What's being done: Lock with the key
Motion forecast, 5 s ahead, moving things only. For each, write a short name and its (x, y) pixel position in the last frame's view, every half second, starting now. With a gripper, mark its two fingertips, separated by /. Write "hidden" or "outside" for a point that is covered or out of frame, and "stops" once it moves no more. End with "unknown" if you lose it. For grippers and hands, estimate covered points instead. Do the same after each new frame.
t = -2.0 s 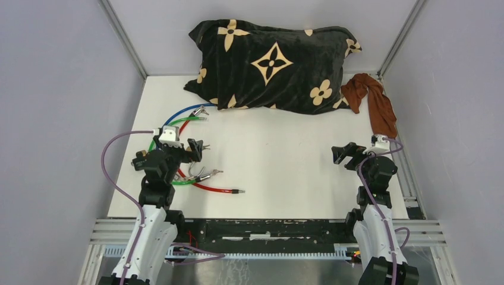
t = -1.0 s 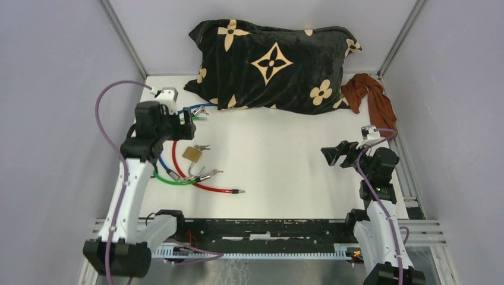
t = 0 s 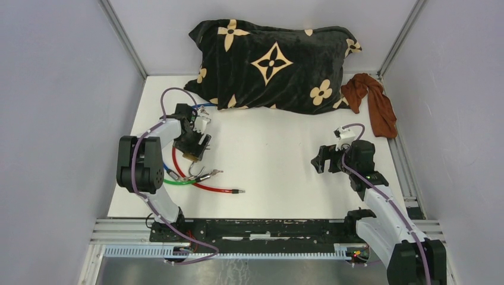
brass padlock: (193, 160) (195, 161) (224, 158) hidden hidden hidden (247, 150) (251, 155) (251, 167) (251, 172) (253, 174)
small silver keys: (203, 147) hidden hidden hidden hidden hidden hidden hidden (266, 168) hidden hidden
robot's left gripper: (186, 152)/(200, 159) (194, 153)/(204, 162) (230, 146)/(234, 162) (241, 146)/(242, 163) (243, 147)/(244, 164) (244, 144)/(245, 161) (234, 139)/(242, 163) (236, 148)/(241, 163) (240, 163)/(240, 163) (240, 176)/(240, 176) (241, 178)/(241, 178)
robot's right gripper: (312, 161)/(330, 156) (308, 155)/(325, 149) (268, 145)/(279, 135) (248, 152)/(256, 146) (241, 155)/(245, 150) (244, 154)/(245, 154) (253, 151)/(254, 150) (255, 152)/(255, 151) (258, 156)/(265, 145) (262, 180)/(262, 157) (253, 178)/(252, 174)

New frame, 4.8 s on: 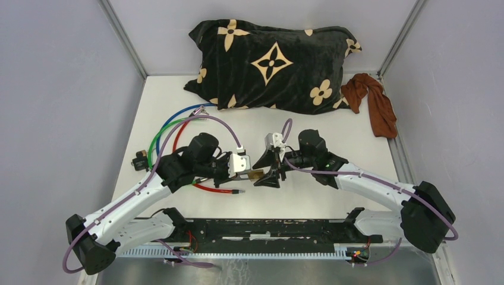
brass padlock: (252, 174) (254, 174) (257, 166) (257, 163) (257, 160) (257, 158) (258, 158) (260, 158) (261, 158) (261, 155) (261, 152)
robot's left gripper: (241, 177)/(241, 177) (243, 173)/(244, 180) (242, 160)/(244, 169) (248, 168)/(248, 168) (247, 164)/(247, 164) (247, 164)/(247, 164) (249, 164)/(249, 164) (250, 163)/(250, 163) (254, 164)/(254, 164) (255, 157)/(255, 157) (258, 157)/(258, 157)
robot's right gripper: (254, 183)/(253, 168) (254, 176)/(254, 173) (259, 167)/(258, 163) (258, 165)/(258, 161) (258, 167)/(257, 151) (255, 162)/(255, 156) (256, 163)/(256, 159) (257, 165)/(256, 160) (258, 163)/(257, 159) (255, 159)/(254, 155) (255, 157)/(254, 153)

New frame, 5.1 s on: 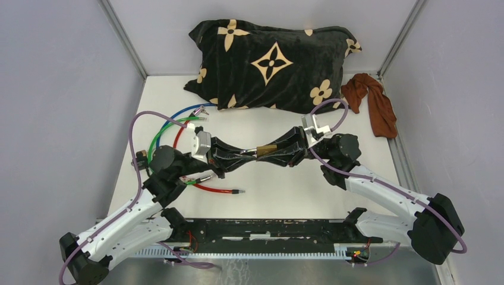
robot's left gripper: (258, 157)/(258, 157) (261, 155)/(261, 155) (261, 156)/(261, 156) (251, 151)/(256, 166) (242, 149)/(247, 161) (250, 157)/(250, 157) (252, 152)/(252, 152) (252, 152)/(252, 152) (253, 159)/(253, 159) (258, 155)/(258, 155) (262, 149)/(262, 149)

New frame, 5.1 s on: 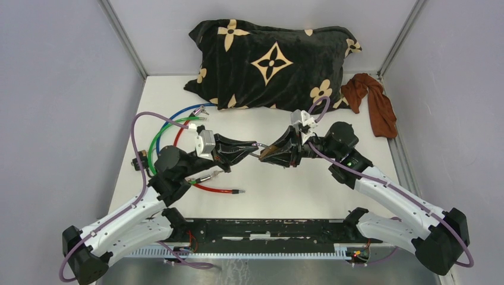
brass padlock: (266, 151) (266, 154) (267, 161) (264, 162) (266, 164) (266, 156) stops
robot's left gripper: (260, 148)/(260, 148) (259, 151)/(259, 151) (257, 161)/(258, 164) (256, 162)/(257, 172) (259, 166)/(259, 166) (256, 160)/(256, 160) (256, 161)/(256, 161) (257, 162)/(257, 162) (257, 162)/(257, 162) (247, 149)/(249, 162) (252, 155)/(253, 159)
robot's right gripper: (260, 157)/(260, 152) (262, 159)/(263, 155) (265, 166)/(265, 162) (264, 167)/(264, 162) (264, 169)/(263, 165) (269, 170)/(271, 143) (268, 166)/(268, 147) (265, 163)/(264, 153) stops

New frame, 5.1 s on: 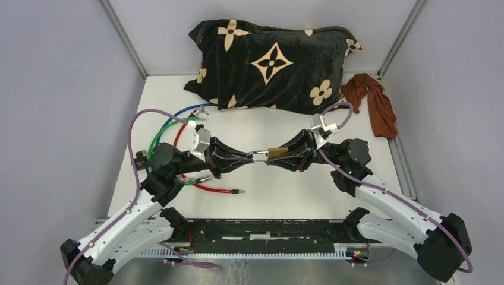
brass padlock: (269, 155) (271, 152) (271, 145) (270, 138) (267, 132) (264, 127) (262, 126) (262, 126) (261, 137) (258, 150) (254, 155)
robot's left gripper: (254, 158)/(254, 158) (256, 155)/(256, 155) (260, 149)/(260, 149) (260, 141)/(260, 141) (257, 136)/(257, 136) (255, 130)/(255, 130) (253, 130)/(253, 130) (253, 130)/(253, 130) (253, 142)/(253, 142) (252, 157)/(252, 157) (246, 161)/(246, 161)
robot's right gripper: (266, 159)/(266, 155) (267, 156)/(266, 152) (266, 149)/(266, 145) (264, 142)/(264, 137) (260, 138)/(260, 133) (256, 131)/(256, 126) (254, 131)/(254, 126) (251, 130)/(251, 125) (253, 142)/(253, 137) (251, 156)/(250, 151) (262, 171)/(260, 143)

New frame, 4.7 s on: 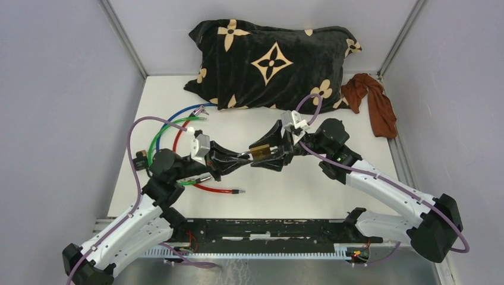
brass padlock: (257, 154) (252, 156) (250, 158) (250, 159) (247, 152) (264, 140) (281, 141) (295, 143) hidden (295, 143) (295, 143)
small silver keys: (275, 150) (268, 155) (267, 156) (268, 157) (299, 140) (317, 142) (328, 140) (338, 137) hidden (313, 154) (315, 158)
robot's left gripper: (250, 158)/(250, 158) (243, 161)/(243, 161) (243, 162)/(243, 162) (243, 162)/(243, 162) (241, 159)/(241, 159) (259, 143)/(259, 143) (289, 132)/(289, 132) (295, 142)/(299, 153) (284, 146)/(294, 160) (223, 138)/(239, 148) (190, 139)/(209, 142)
robot's right gripper: (251, 164)/(249, 147) (269, 166)/(268, 148) (265, 163)/(264, 152) (265, 156)/(265, 156) (306, 138)/(306, 138) (319, 143)/(319, 143) (335, 140)/(335, 140) (340, 140)/(340, 140) (319, 142)/(319, 142) (313, 154)/(313, 154) (307, 152)/(324, 148)

